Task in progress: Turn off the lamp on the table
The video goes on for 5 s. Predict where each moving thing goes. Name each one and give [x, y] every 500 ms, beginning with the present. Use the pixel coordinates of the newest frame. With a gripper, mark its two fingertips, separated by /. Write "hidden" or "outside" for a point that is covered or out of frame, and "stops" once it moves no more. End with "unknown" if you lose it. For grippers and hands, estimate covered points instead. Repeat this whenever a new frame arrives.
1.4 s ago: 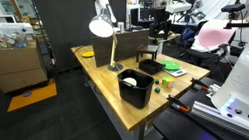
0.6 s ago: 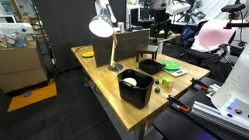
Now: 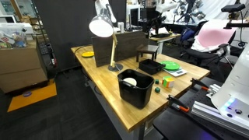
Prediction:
gripper: [156, 34]/[148, 38] [155, 34]/[147, 38] [154, 33]/[146, 38] [146, 37]/[140, 41] [145, 40]/[139, 44] [145, 40]/[139, 44] [142, 40]/[136, 44] [139, 45]/[133, 48] [139, 45]/[133, 48] [138, 46]/[132, 49] [135, 49]/[129, 53]

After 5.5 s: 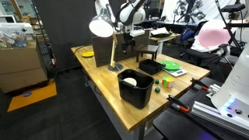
gripper: [132, 52]/[126, 55] [131, 56]/[127, 57] [130, 61]/[129, 61] [130, 63]/[130, 63] [130, 66]/[130, 66] [132, 68]/[132, 68] [131, 67]/[131, 67] [131, 67]/[131, 67] [131, 67]/[131, 67] [130, 70]/[130, 70] [130, 71]/[130, 71]

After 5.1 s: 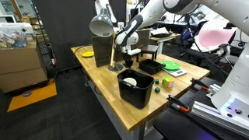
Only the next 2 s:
gripper: [130, 71]/[130, 71] [129, 66]/[129, 66] [131, 62]/[131, 62] [136, 60]/[136, 60] [139, 59]/[139, 59]

